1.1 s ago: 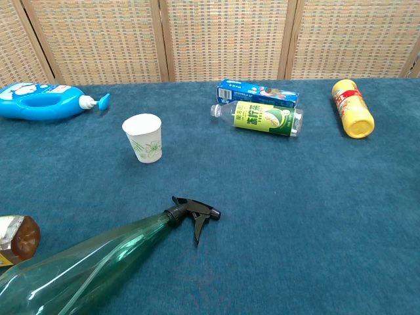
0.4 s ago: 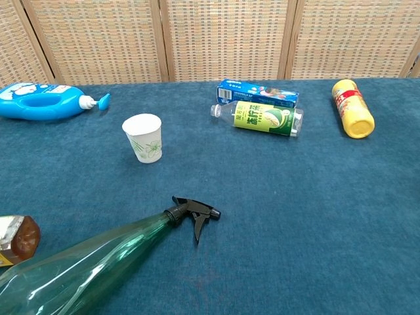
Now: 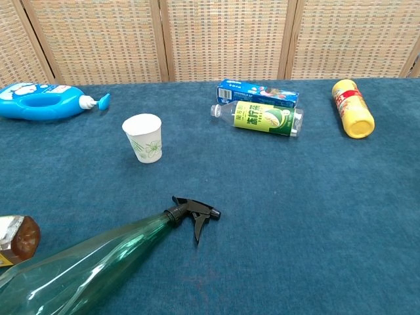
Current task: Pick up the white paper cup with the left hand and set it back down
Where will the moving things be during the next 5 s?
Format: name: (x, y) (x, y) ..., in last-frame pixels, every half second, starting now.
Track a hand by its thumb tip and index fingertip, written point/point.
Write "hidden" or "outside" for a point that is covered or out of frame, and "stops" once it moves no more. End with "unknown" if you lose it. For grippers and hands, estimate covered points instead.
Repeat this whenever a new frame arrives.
white paper cup with flower print: (144, 137) (144, 137) (144, 137) (144, 137) (144, 138) (144, 139) (139, 133) (123, 131) (108, 147) (105, 140) (108, 132)
left robot hand: outside (63, 121)/(88, 77) (100, 134)/(124, 92) (123, 144)/(145, 106) (133, 149)/(151, 116) (141, 147)/(152, 120) (137, 140)/(142, 114) (120, 140)/(121, 113) (105, 156)/(111, 130) (106, 131)/(105, 103) (107, 139)/(108, 110)

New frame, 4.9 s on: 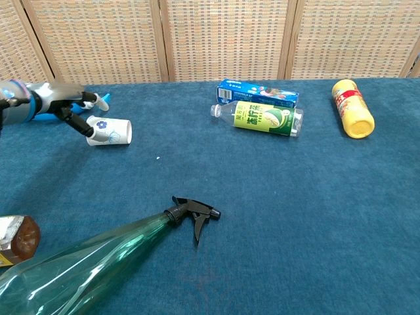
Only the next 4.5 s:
white paper cup with flower print: (108, 131) (105, 140) (105, 140) (101, 142) (110, 125) (117, 117) (120, 135) (119, 149) (112, 150) (111, 150)
left robot hand: (107, 139)/(107, 110) (104, 137)/(111, 114) (114, 150)/(121, 125) (118, 151)/(121, 134) (124, 132)/(130, 114) (125, 117)/(130, 99) (124, 133)/(127, 114) (117, 144)/(119, 126) (99, 135)/(103, 119) (48, 121)/(48, 81)

